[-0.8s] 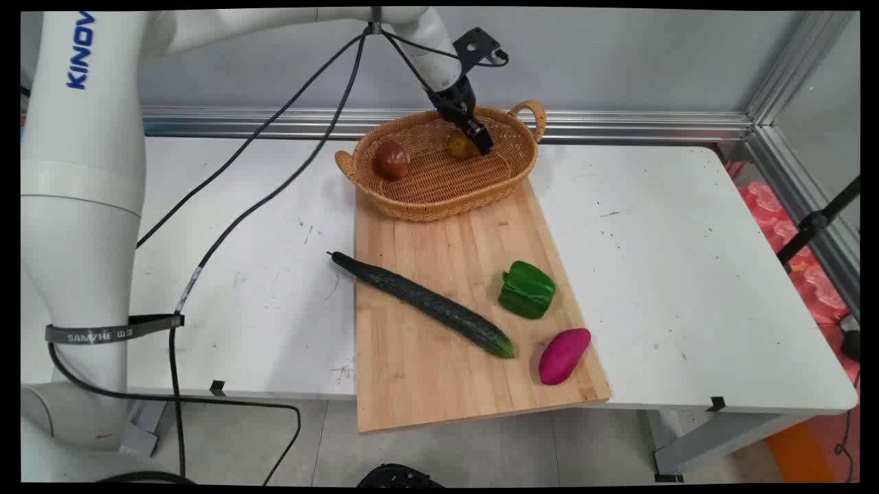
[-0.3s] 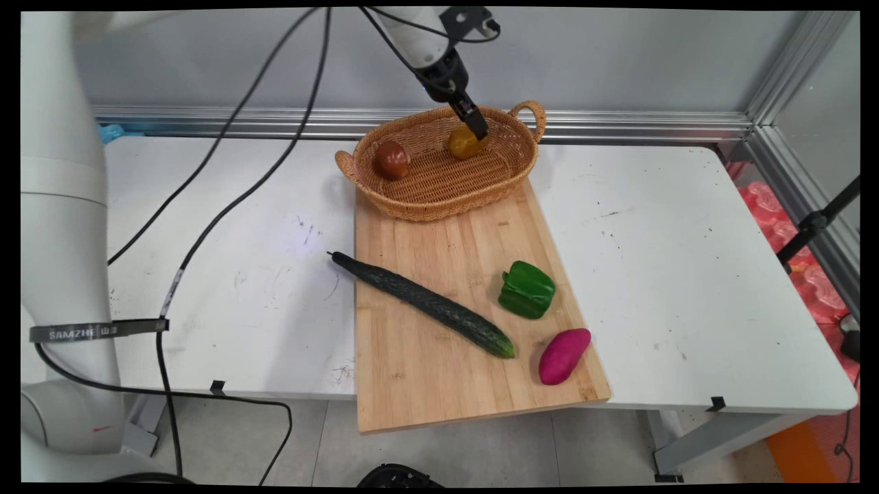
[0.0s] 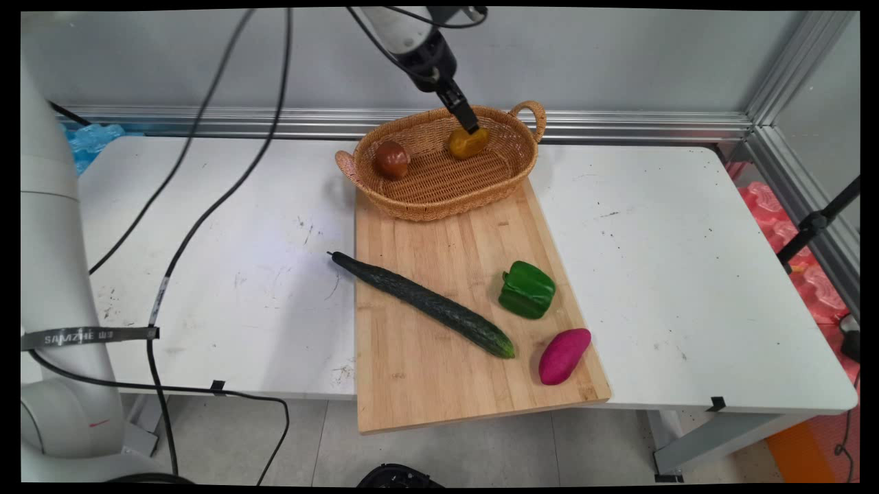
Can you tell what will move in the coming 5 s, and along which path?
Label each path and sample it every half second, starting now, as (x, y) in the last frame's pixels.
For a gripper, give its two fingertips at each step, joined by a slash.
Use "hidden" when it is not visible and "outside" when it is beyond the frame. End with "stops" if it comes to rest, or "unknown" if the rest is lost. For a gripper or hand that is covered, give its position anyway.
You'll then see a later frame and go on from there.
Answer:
long green cucumber: (429, 302) (429, 302) (429, 302) (429, 302) (429, 302) (429, 302) (431, 300) (433, 297) (434, 279) (438, 244) (456, 160)
robot gripper: (474, 132)/(466, 114) (444, 137)/(440, 110) (387, 167)/(395, 125) (374, 204)/(391, 159) (377, 244)/(401, 199) (381, 283)/(411, 239) (396, 295)/(419, 261) (413, 301)/(426, 279) (414, 285)/(426, 265) (417, 250)/(427, 230) (439, 171)/(440, 152)

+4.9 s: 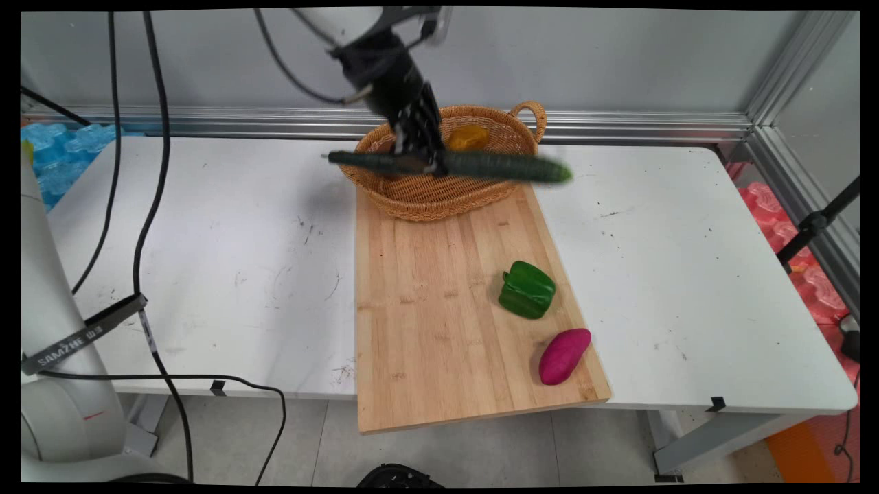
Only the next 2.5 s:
long green cucumber: (455, 163) (467, 135) (479, 107) (483, 134) (482, 159) (482, 165)
robot gripper: (437, 174)/(438, 155) (455, 148)/(453, 130) (472, 122)/(467, 106) (479, 145)/(474, 127) (479, 171)/(473, 152) (477, 184)/(464, 156)

